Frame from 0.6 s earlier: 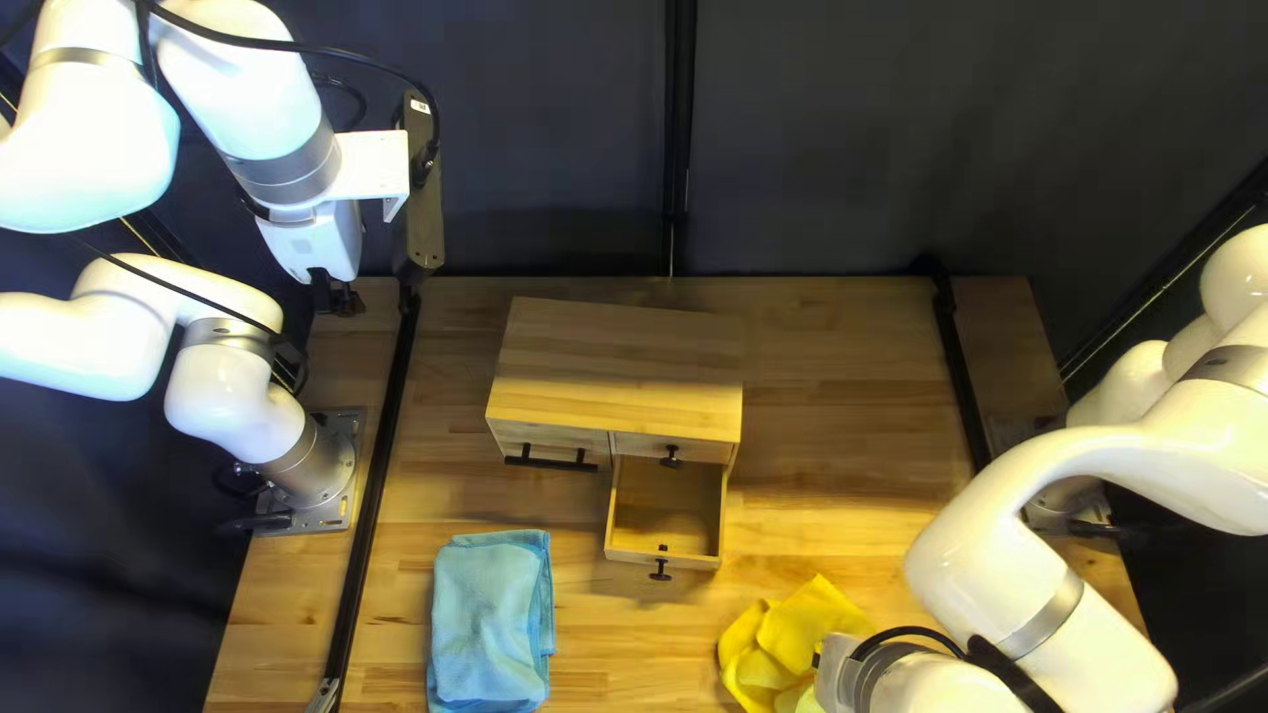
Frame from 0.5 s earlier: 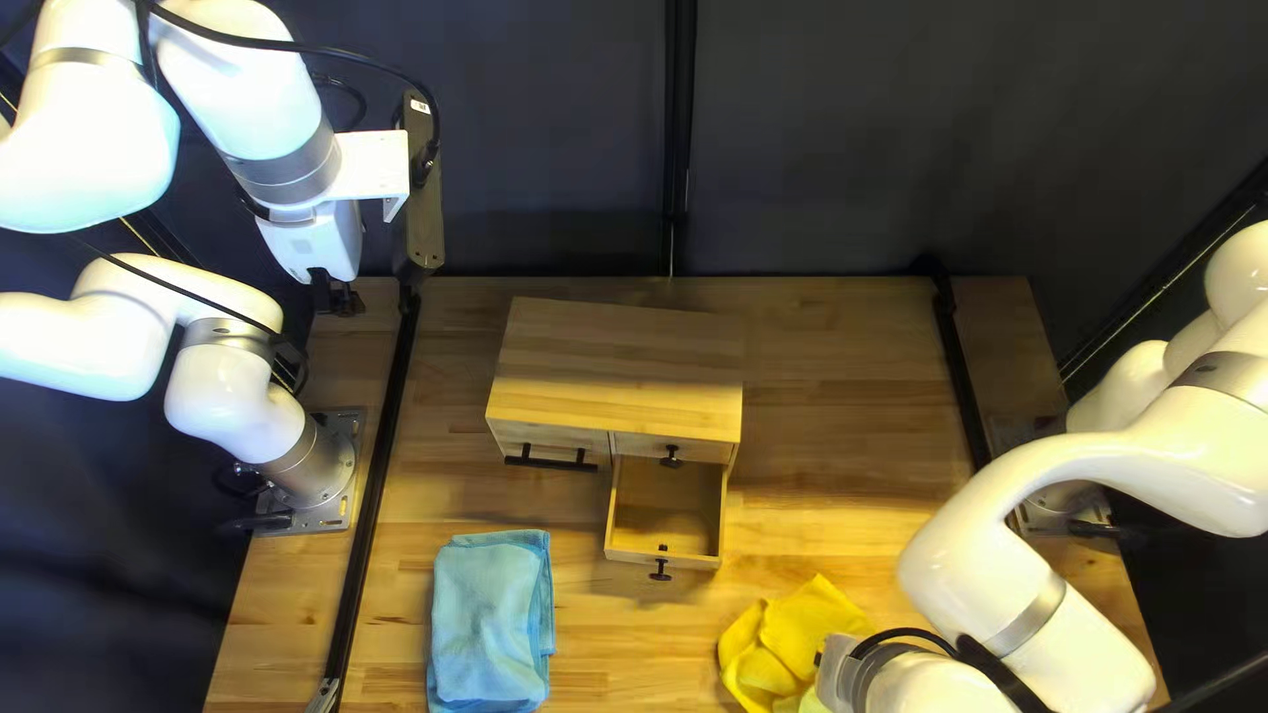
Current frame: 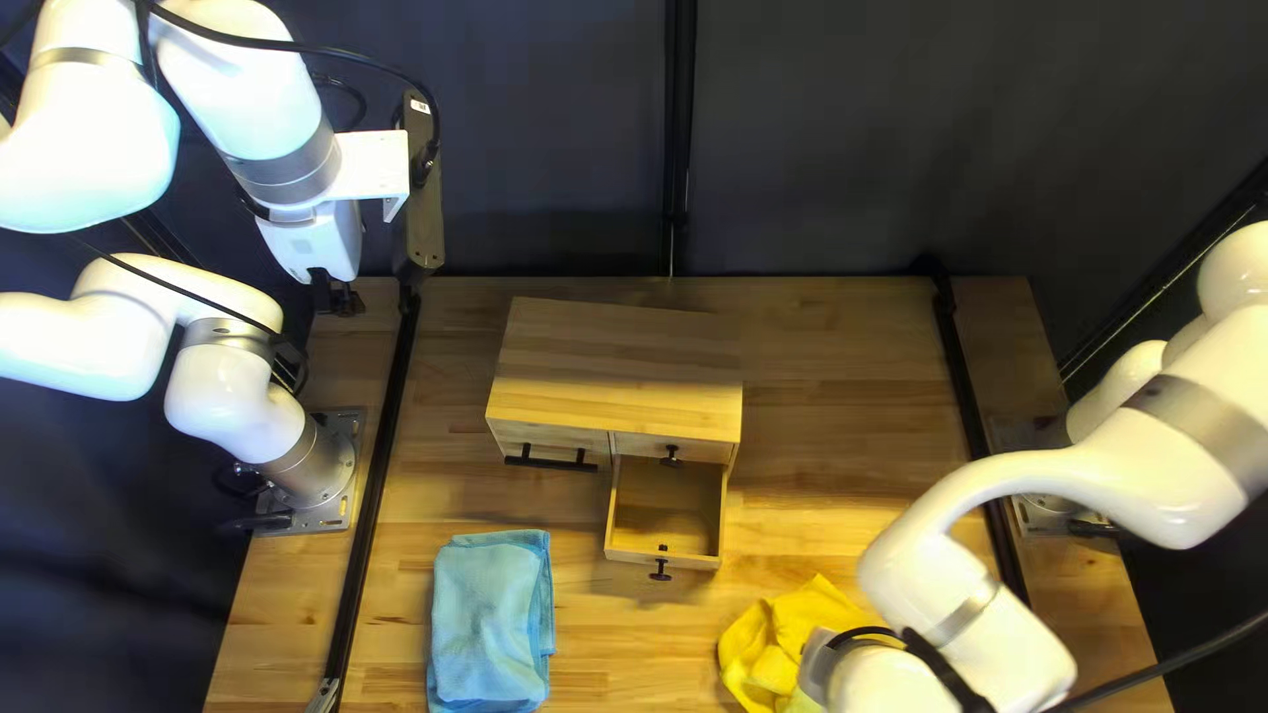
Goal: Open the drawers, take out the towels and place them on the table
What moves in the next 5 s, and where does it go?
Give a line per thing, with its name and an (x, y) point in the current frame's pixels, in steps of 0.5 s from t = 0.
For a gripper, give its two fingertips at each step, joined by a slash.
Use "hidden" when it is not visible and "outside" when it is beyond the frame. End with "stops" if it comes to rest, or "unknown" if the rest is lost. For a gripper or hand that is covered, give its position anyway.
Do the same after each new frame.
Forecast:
small wooden drawer with black knob: (666, 511) (666, 511) (666, 511) (666, 511) (666, 511) (666, 510) (668, 503) (670, 478) (671, 460) (672, 448) (673, 440)
right gripper: (806, 660)/(812, 648) (755, 644)/(761, 633) (704, 628)/(710, 618) (661, 615)/(665, 606) (621, 603)/(623, 595) (592, 592)/(592, 584) (606, 578)/(606, 570) (605, 551)/(605, 543) (607, 531)/(607, 524) (609, 515)/(609, 510) (610, 503)/(610, 497)

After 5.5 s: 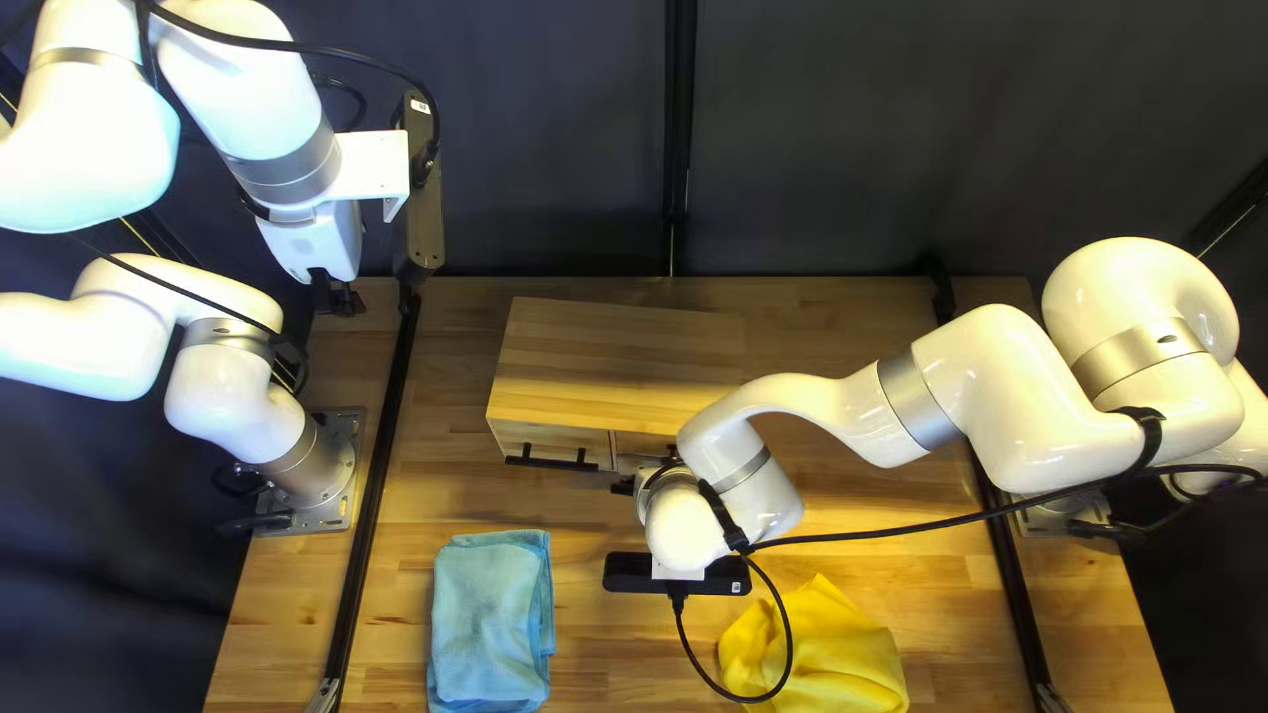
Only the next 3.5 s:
right gripper: (610, 491)/(610, 485) (597, 508)/(598, 501) (584, 525)/(586, 517) (616, 588)/(620, 579) (734, 529)/(742, 517) (916, 440)/(926, 427) (1055, 400)/(1064, 389) (1072, 404)/(1080, 394)

